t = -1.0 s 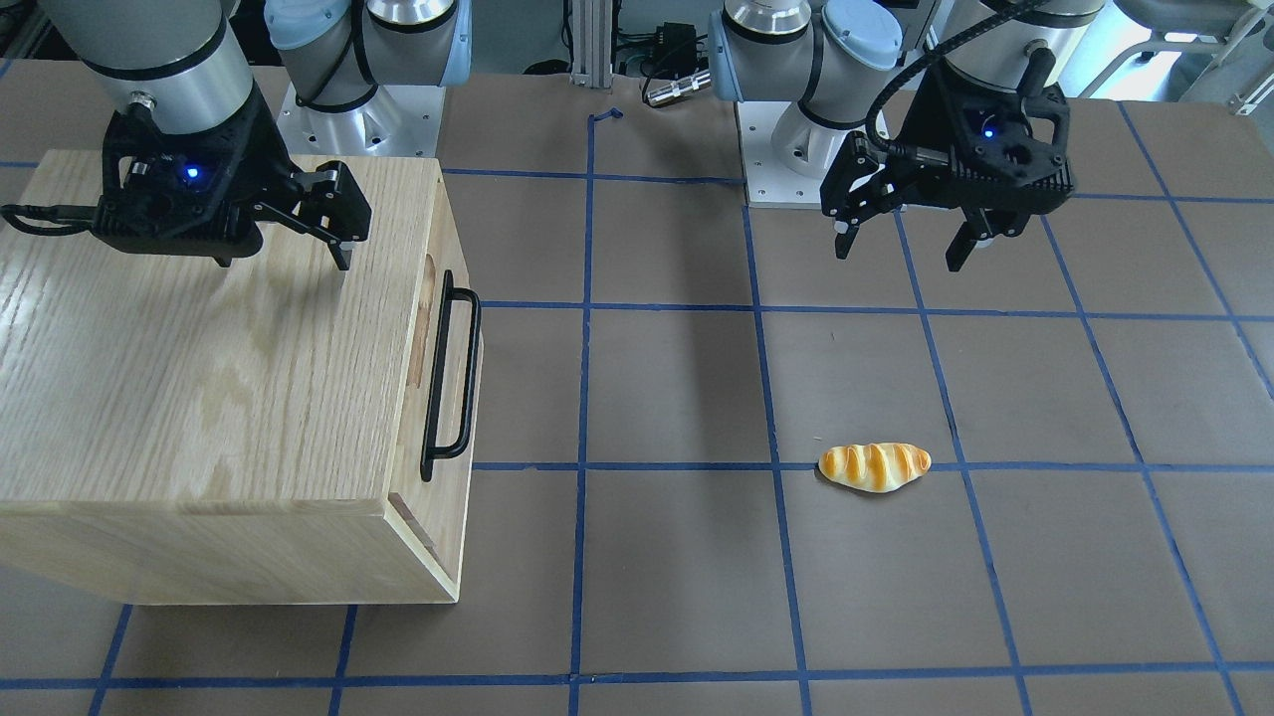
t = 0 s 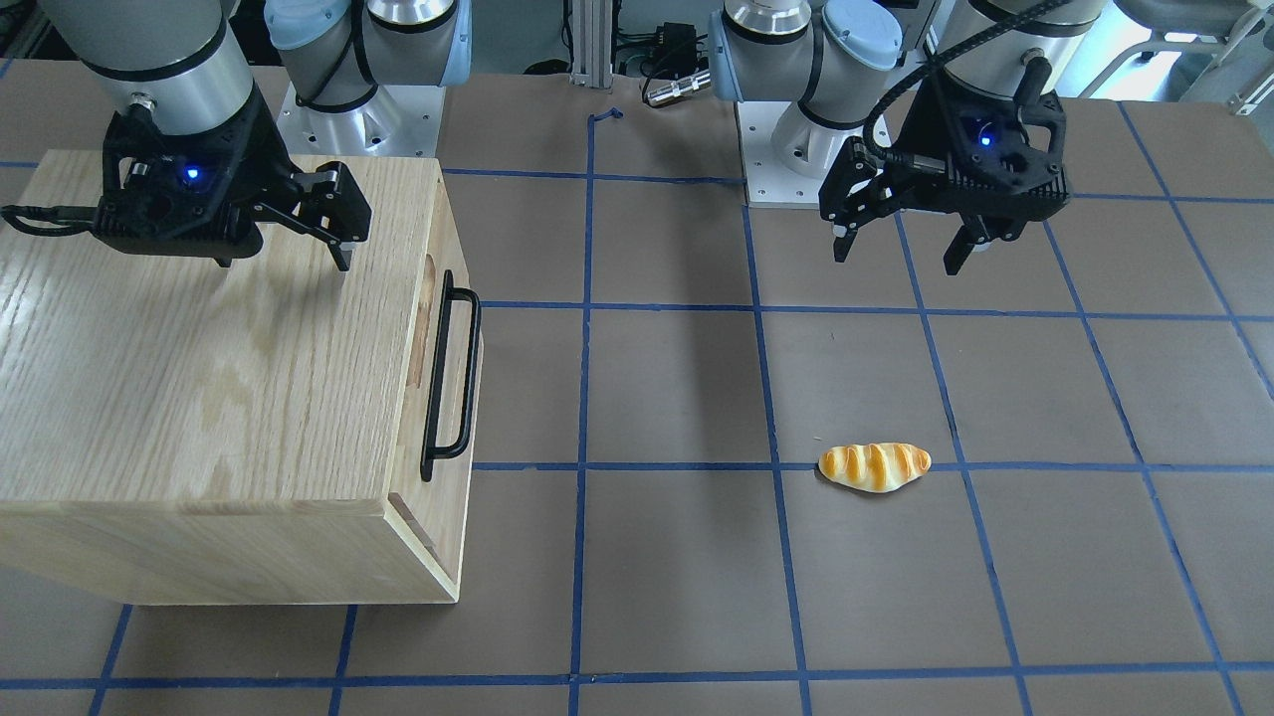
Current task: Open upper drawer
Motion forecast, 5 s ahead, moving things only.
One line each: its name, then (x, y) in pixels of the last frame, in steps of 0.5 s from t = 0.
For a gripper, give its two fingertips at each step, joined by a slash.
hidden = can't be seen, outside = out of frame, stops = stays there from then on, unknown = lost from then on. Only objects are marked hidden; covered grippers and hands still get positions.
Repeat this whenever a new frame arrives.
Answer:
wooden drawer with black handle: (310, 366) (310, 366) (310, 366) (310, 366) (310, 366) (311, 366) (313, 366) (316, 366) (338, 366) (375, 366) (428, 366)
robot's left gripper: (943, 268)/(843, 257) (929, 292)/(832, 285) (842, 360)/(752, 356) (673, 386)/(586, 379) (587, 386)/(500, 373) (559, 392)/(472, 377) (551, 395)/(464, 379) (543, 392)/(457, 375) (573, 399)/(488, 379) (608, 403)/(523, 384) (669, 404)/(586, 387)

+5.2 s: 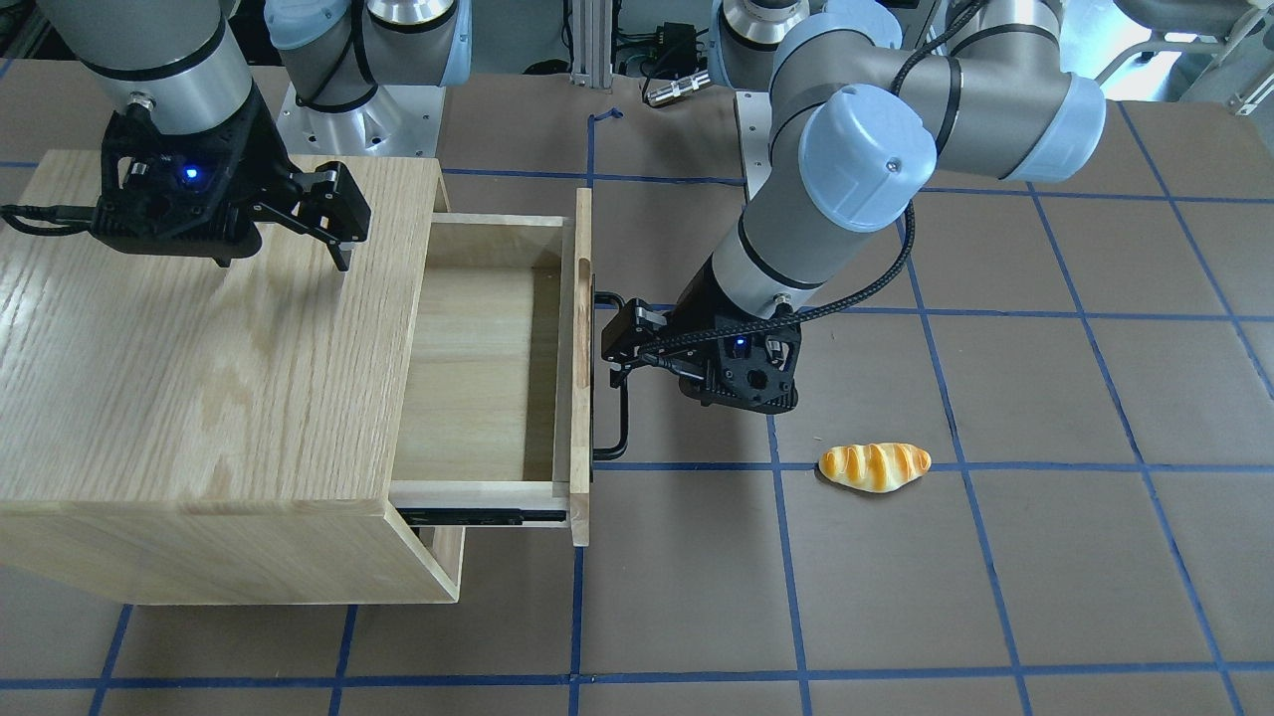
wooden drawer with black handle: (456, 366) (487, 366) (519, 366) (551, 366) stops
robot's left gripper: (697, 397)/(615, 381) (736, 384)/(655, 371) (783, 374)/(703, 362) (817, 352)/(736, 340) (918, 275)/(825, 267) (949, 220)/(850, 214) (955, 222)/(855, 216) (958, 230)/(857, 225) stops

